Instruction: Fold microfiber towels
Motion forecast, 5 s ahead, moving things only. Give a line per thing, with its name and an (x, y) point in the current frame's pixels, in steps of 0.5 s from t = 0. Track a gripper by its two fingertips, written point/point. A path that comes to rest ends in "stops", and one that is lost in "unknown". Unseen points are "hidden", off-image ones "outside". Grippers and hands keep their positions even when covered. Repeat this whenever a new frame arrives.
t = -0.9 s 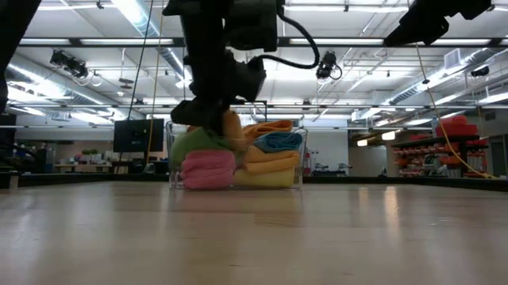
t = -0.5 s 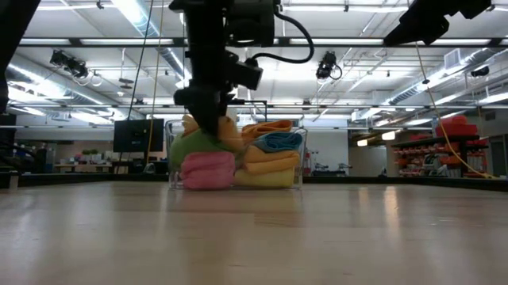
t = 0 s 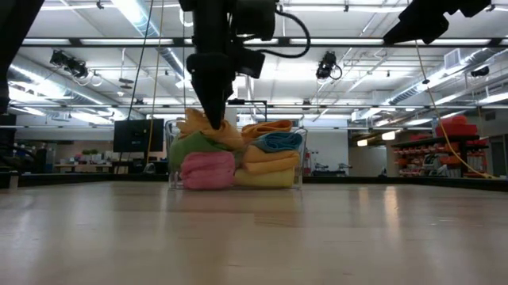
orange microfiber towel: (210, 131) (208, 145) (209, 140) (210, 135) (210, 131) stops
robot's left gripper: (219, 130)/(216, 129) (215, 155)/(215, 157) (219, 130)/(220, 129) (233, 92)/(235, 86) (245, 57)/(245, 52) (218, 40)/(217, 34) (191, 40)/(189, 35) (179, 21)/(177, 18) (154, 47)/(153, 45) (138, 43)/(137, 42) (133, 62)/(133, 62)
robot's right gripper: (401, 22)/(385, 41) (401, 21)/(385, 41) (400, 20)/(385, 40) (409, 27)/(391, 46) (411, 5)/(390, 23) outside outside outside outside (400, 26)/(397, 30) (380, 73)/(379, 74)

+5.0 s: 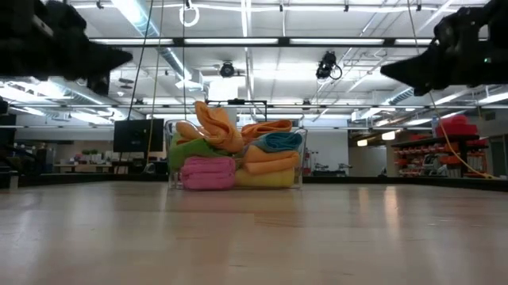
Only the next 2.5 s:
robot's left gripper: (133, 54)/(133, 54) (134, 80)/(131, 77) stops
robot's right gripper: (381, 69)/(380, 71) (380, 80)/(379, 81) stops

